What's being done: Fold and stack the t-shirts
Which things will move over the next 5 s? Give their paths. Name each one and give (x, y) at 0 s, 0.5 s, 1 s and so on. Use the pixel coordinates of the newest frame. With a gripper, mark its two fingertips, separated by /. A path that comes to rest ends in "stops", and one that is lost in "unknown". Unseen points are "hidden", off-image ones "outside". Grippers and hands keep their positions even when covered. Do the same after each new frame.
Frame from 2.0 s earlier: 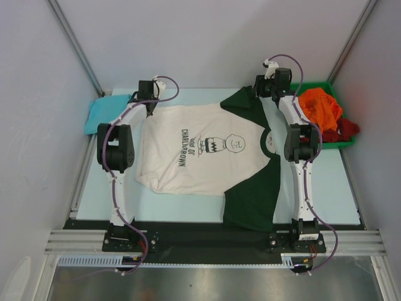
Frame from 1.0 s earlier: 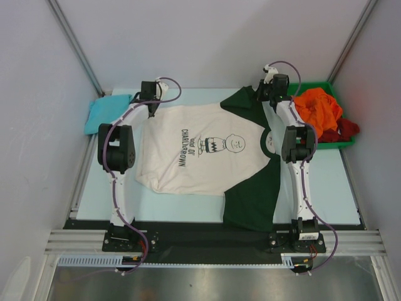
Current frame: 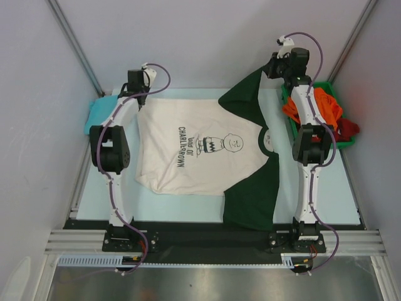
white t-shirt with dark green sleeves: (212, 152) (212, 154) (212, 157) (212, 159) (212, 164) (212, 167) stops
robot's left gripper: (137, 97)/(137, 97) (141, 101)/(141, 101) (140, 104)/(140, 104) (136, 105)/(136, 105) (136, 118)/(136, 118) (138, 142)/(138, 142) (136, 144)/(139, 145) (140, 127)/(145, 129) (145, 132)/(146, 133) stops
robot's right gripper: (262, 69)/(262, 69) (263, 78)/(263, 78) (270, 84)/(270, 84) (276, 94)/(276, 94) (278, 113)/(278, 113) (273, 135)/(273, 135) (262, 146)/(271, 145) (263, 126)/(275, 127) (262, 115)/(273, 115) (251, 113)/(259, 109) (261, 118)/(268, 114)

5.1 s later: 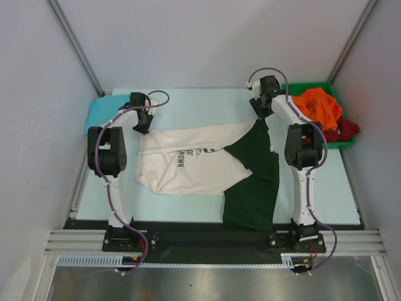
white t-shirt with dark green sleeves: (212, 168) (212, 168) (212, 168) (212, 168) (212, 168) (212, 168) (212, 168) (212, 168) (212, 168) (211, 166) (209, 161)
robot's left gripper: (144, 133)/(145, 133) (144, 133)/(145, 133) (144, 132)/(146, 133) (144, 132)/(144, 132) (142, 132)/(143, 132) (142, 130)/(142, 130) (139, 124)/(150, 129) (142, 134)/(149, 136) (144, 134)/(147, 135) (145, 131)/(145, 131) (143, 122)/(143, 122)
robot's right gripper: (260, 119)/(267, 115) (258, 121)/(264, 117) (263, 119)/(265, 118) (268, 119)/(268, 119) (265, 121)/(265, 121) (264, 121)/(264, 121) (266, 122)/(266, 122) (265, 122)/(265, 122) (262, 123)/(262, 123) (264, 121)/(264, 121) (262, 116)/(262, 116)

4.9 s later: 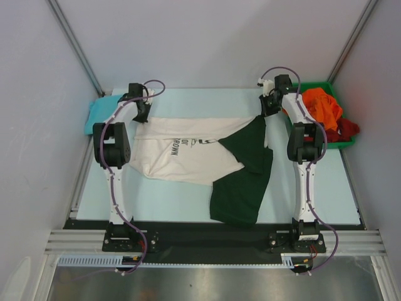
robot's left gripper: (143, 122)/(143, 122) (144, 119)/(144, 119) (143, 114)/(143, 114) (140, 101)/(155, 105) (145, 134)/(157, 137) (140, 146)/(152, 149) (132, 157)/(141, 158) (127, 159)/(127, 159) (123, 163)/(129, 163) (148, 156)/(148, 157) (153, 167)/(154, 167)
robot's right gripper: (262, 117)/(262, 117) (260, 110)/(260, 110) (260, 106)/(260, 106) (260, 97)/(271, 92) (237, 119)/(246, 110) (231, 152)/(235, 145) (234, 153)/(238, 145) (236, 156)/(240, 149) (236, 153)/(241, 146) (239, 152)/(243, 145) (234, 152)/(238, 145)

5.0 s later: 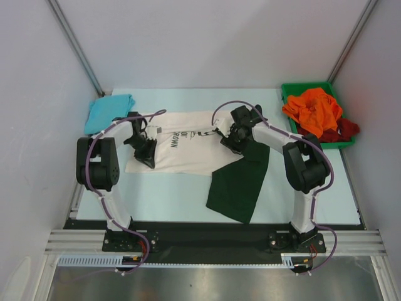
robot's right gripper: (234, 152)/(237, 145) (233, 150)/(237, 142) (235, 150)/(238, 142) (232, 153)/(235, 145) (237, 152)/(240, 146) (231, 153)/(234, 145) (232, 153)/(234, 149) (235, 155)/(237, 151) (236, 151)/(236, 151) (228, 152)/(228, 152) (225, 153)/(225, 153)

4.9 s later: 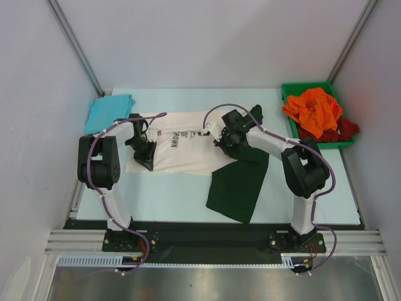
robot's left gripper: (152, 169)/(152, 169) (151, 163)/(152, 163) (147, 135)/(151, 136) (146, 133)/(149, 134) (149, 135)/(152, 136) (149, 137)/(152, 138) (147, 130)/(150, 131) (147, 130)/(149, 131) (138, 117)/(140, 118) (141, 126)/(144, 127) (144, 126)/(144, 126)
robot's right gripper: (225, 154)/(225, 154) (217, 142)/(221, 136) (257, 132)/(264, 129) (265, 129)/(271, 127) (260, 133)/(266, 131) (262, 133)/(266, 131) stops

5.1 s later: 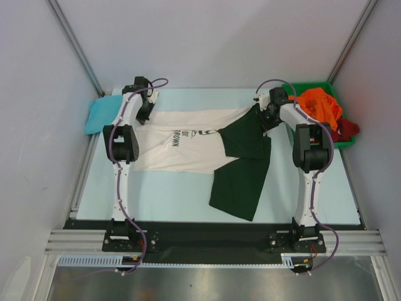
robot's left gripper: (143, 125)/(143, 125) (140, 115)/(143, 116) (133, 102)/(147, 106) (136, 160)/(149, 165) (119, 159)/(133, 161) (117, 161)/(132, 162) (115, 162)/(130, 163) (117, 166)/(129, 163) (121, 162)/(129, 158) (124, 161)/(130, 157) (129, 159)/(129, 159)
robot's right gripper: (263, 131)/(267, 130) (263, 128)/(267, 126) (270, 129)/(277, 126) (265, 161)/(268, 155) (252, 205)/(250, 197) (248, 214)/(244, 206) (244, 213)/(244, 213) (246, 207)/(246, 207) stops

